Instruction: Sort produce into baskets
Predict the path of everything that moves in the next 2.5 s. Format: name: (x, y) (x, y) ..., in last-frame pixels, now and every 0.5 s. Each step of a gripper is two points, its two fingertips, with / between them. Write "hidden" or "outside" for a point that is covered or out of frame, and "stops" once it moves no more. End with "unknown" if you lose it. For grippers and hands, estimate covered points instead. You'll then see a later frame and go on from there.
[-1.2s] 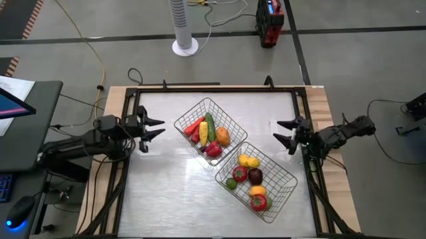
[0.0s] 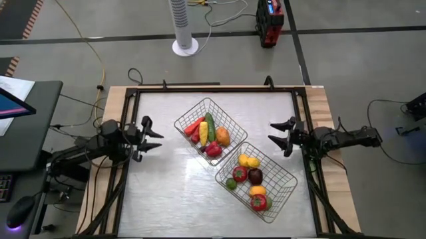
robot's left gripper: (164, 137)/(163, 143) (165, 130)/(165, 136) (164, 125)/(166, 130) stops

